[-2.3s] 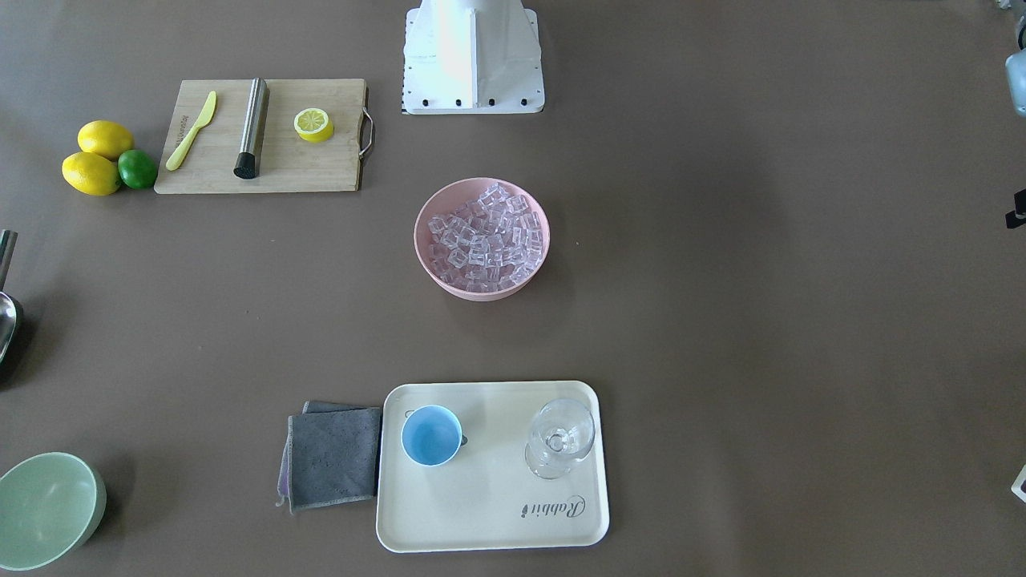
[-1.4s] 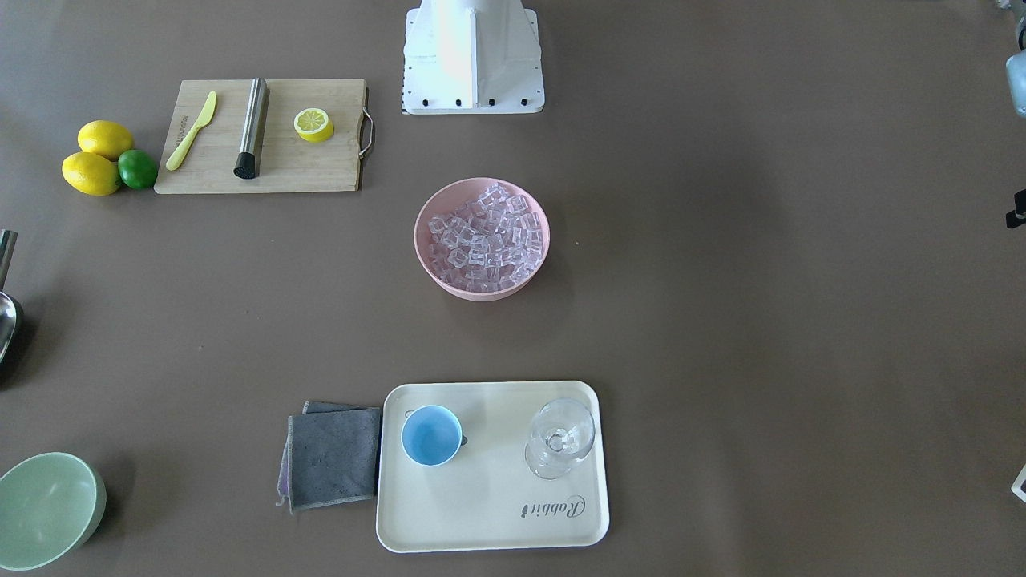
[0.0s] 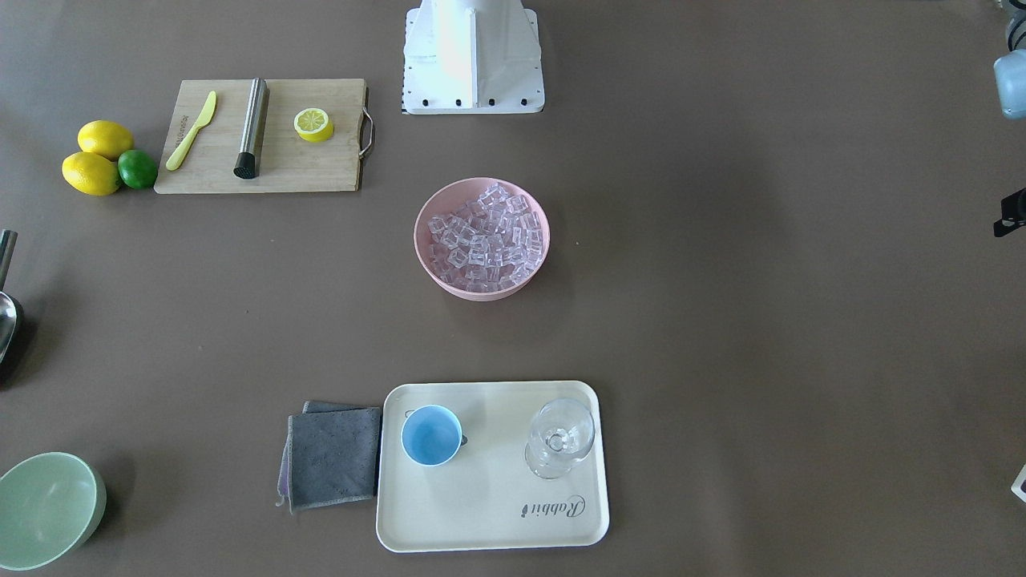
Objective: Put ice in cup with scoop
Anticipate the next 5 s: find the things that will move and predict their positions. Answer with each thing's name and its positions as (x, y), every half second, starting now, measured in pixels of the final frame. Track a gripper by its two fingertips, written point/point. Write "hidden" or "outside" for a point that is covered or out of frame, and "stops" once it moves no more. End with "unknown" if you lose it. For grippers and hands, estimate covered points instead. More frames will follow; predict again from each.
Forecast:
metal scoop: (3, 313) (3, 313) (3, 313) (3, 313) (3, 313) (3, 313) (3, 313) (3, 313) (8, 309) (18, 301) (29, 292)
robot's left gripper: outside/(995, 232) (950, 279)/(891, 251) (821, 290)/(779, 247) (726, 280)/(696, 233) (649, 267)/(630, 219) (596, 253)/(583, 208) (568, 247)/(558, 204) (562, 251)/(553, 208) (553, 263)/(543, 220) (552, 273)/(542, 229) (550, 275)/(540, 231)
robot's right gripper: outside outside outside (3, 248)/outside (23, 259)/outside (34, 264)/outside (35, 264)/outside (30, 256)/outside (24, 256)/(9, 255) (34, 240)/(21, 240) (42, 218)/(27, 221)

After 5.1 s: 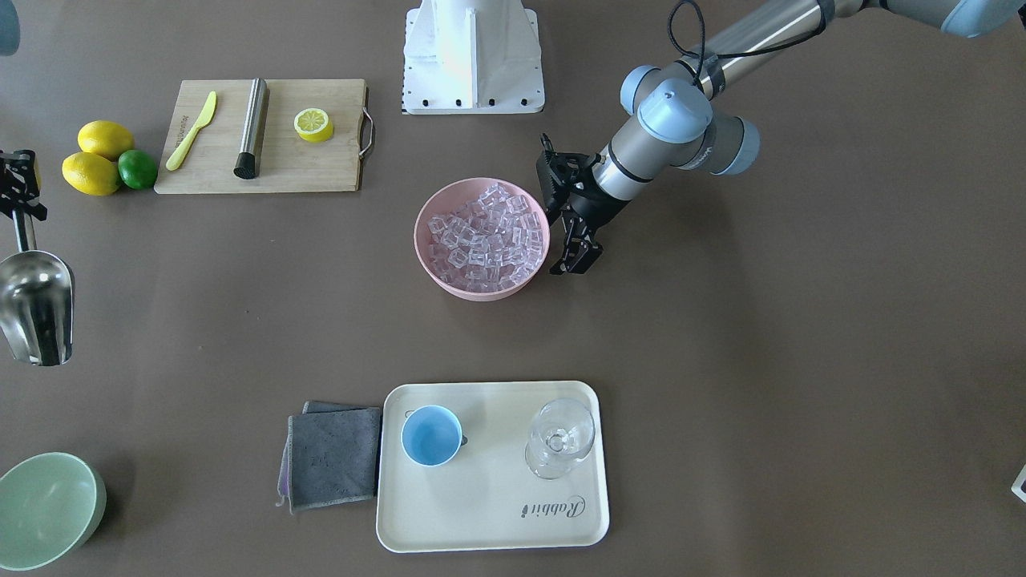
metal scoop: (32, 290) (111, 260) (190, 230) (264, 210) (329, 215) (385, 221) (418, 227) (424, 227) (426, 217) (424, 207) (412, 197)
robot's right gripper: (46, 215)/(31, 219) (44, 213)/(29, 222) (77, 188)/(63, 199) (173, 170)/(166, 182) (226, 170)/(222, 183) (296, 178)/(293, 193) (343, 189)/(342, 204) (354, 181)/(354, 196) (359, 175)/(359, 188) (351, 179)/(352, 193) (331, 160)/(331, 174)

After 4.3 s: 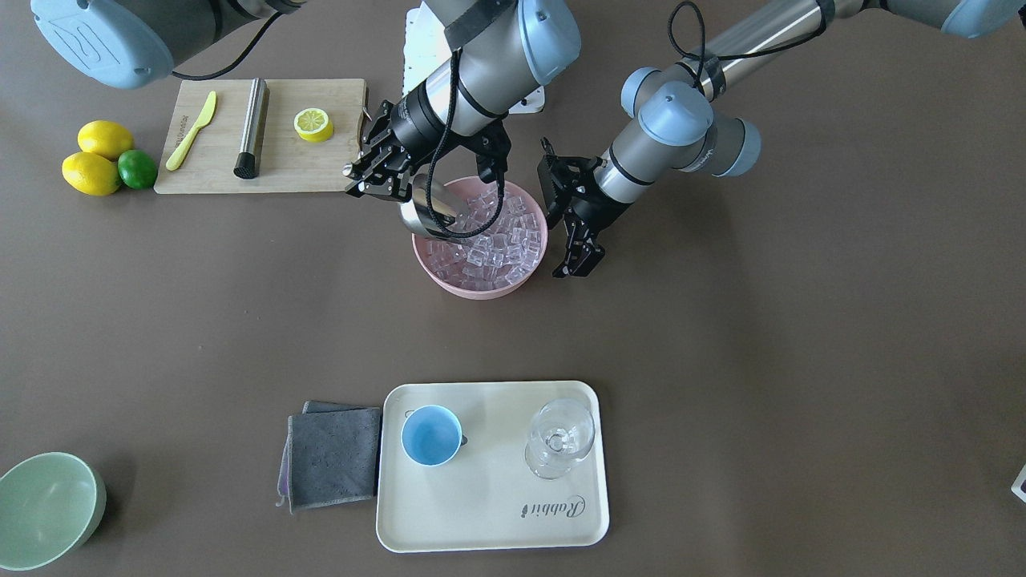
metal scoop: (428, 210) (416, 200) (416, 206) (422, 220) (429, 232) (440, 235) (441, 235) (442, 236) (446, 240) (451, 244) (453, 245)
clear ice cube: hidden hidden hidden hidden hidden hidden (555, 240) (559, 253) (567, 277) (574, 300) (574, 300)
robot's right gripper: (351, 178)/(351, 192) (339, 165)/(339, 179) (327, 161)/(327, 174) (346, 173)/(346, 187) (358, 185)/(358, 198) (371, 196)/(370, 208) (357, 203)/(357, 215) (358, 212)/(357, 224) (367, 223)/(367, 234) (370, 222)/(370, 233) (376, 222)/(375, 233)

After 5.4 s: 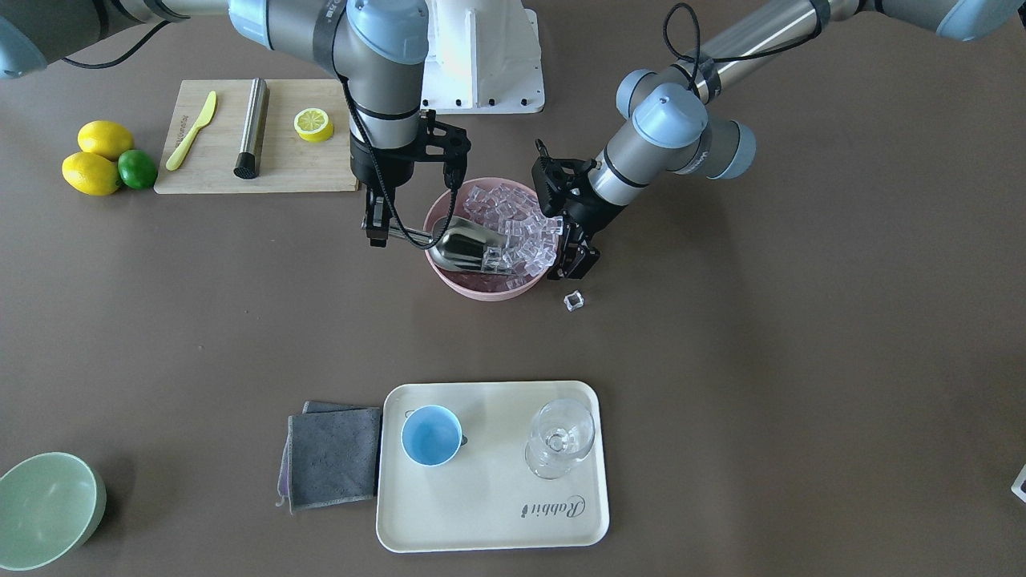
metal scoop: (455, 245) (454, 250) (455, 247) (457, 244) (450, 246) (409, 265) (378, 290) (368, 328) (358, 367) (359, 382) (363, 384)
clear ice cube: (547, 252) (548, 255) (551, 258) (554, 261) (556, 271) (555, 309) (555, 335) stops
robot's left gripper: (548, 281)/(537, 236) (547, 282)/(536, 237) (546, 283)/(535, 238) (546, 283)/(535, 238) (546, 283)/(535, 238) (549, 284)/(537, 239) (557, 287)/(545, 241) (564, 283)/(552, 237) (576, 268)/(561, 221) (628, 264)/(606, 215) (689, 264)/(656, 215)
robot's right gripper: (380, 231)/(379, 242) (376, 241)/(374, 252) (387, 244)/(385, 255) (394, 237)/(392, 248) (374, 238)/(371, 249) (344, 244)/(338, 256) (299, 248)/(288, 259) (285, 282)/(272, 292) (288, 303)/(275, 314) (291, 313)/(279, 325) (283, 316)/(271, 329)

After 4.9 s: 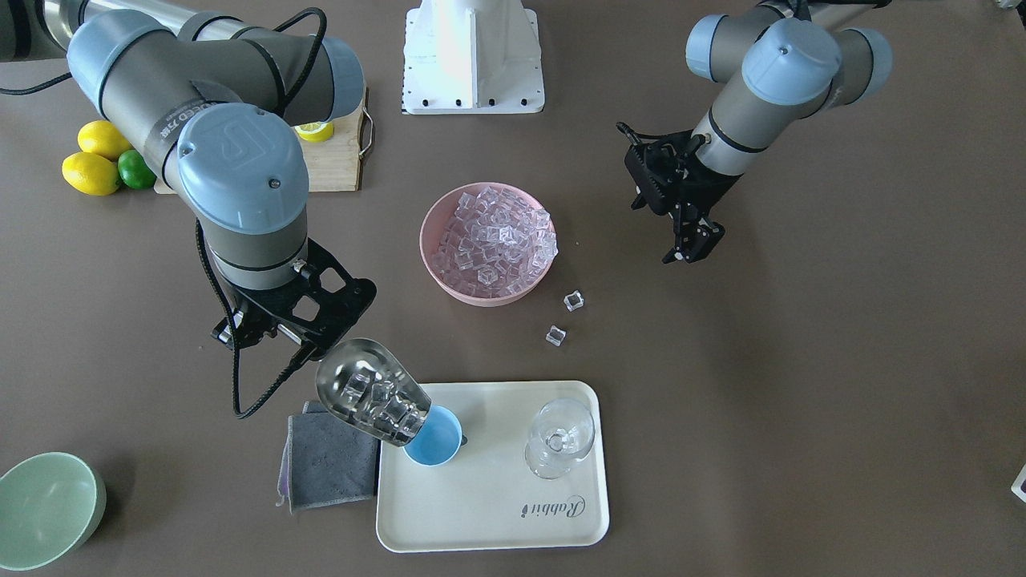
metal scoop: (364, 383) (361, 385) (357, 387) (302, 378) (207, 361) (112, 344) (36, 318) (3, 310) (7, 321) (12, 323) (16, 324)
robot's left gripper: (667, 262)/(638, 213) (756, 264)/(716, 218) (919, 268)/(860, 236) outside/(1023, 247) outside outside stops
robot's right gripper: (284, 316)/(273, 328) (280, 320)/(269, 333) (274, 321)/(263, 335) (266, 320)/(255, 334) (226, 297)/(213, 310) (100, 252)/(81, 258) (23, 231)/(5, 233) (11, 245)/outside (34, 247)/(20, 247) (45, 249)/(31, 249) (46, 250)/(32, 250)

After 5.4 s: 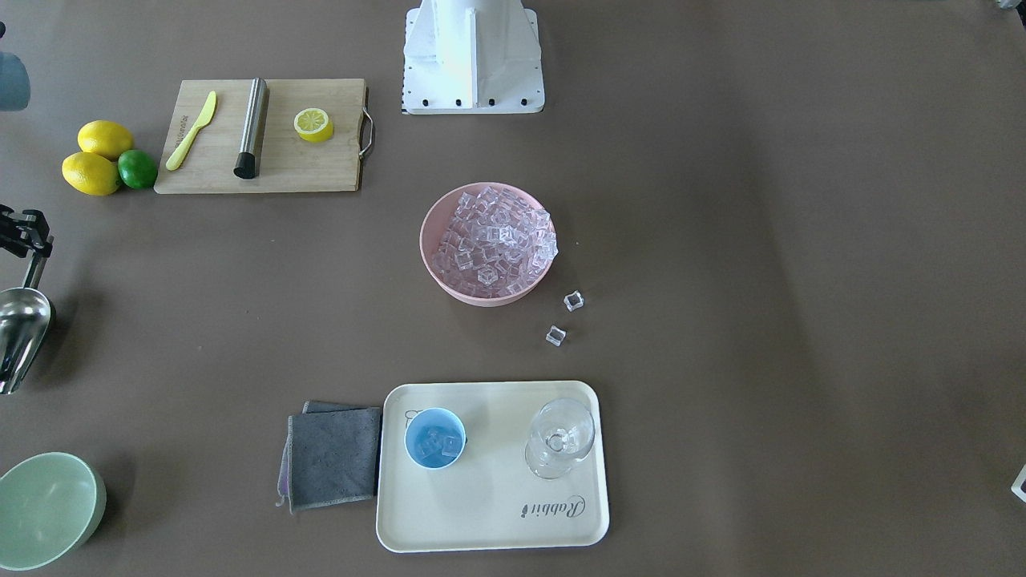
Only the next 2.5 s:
robot's right gripper: (50, 251)/(32, 251) (58, 233)/(3, 237) outside outside outside outside

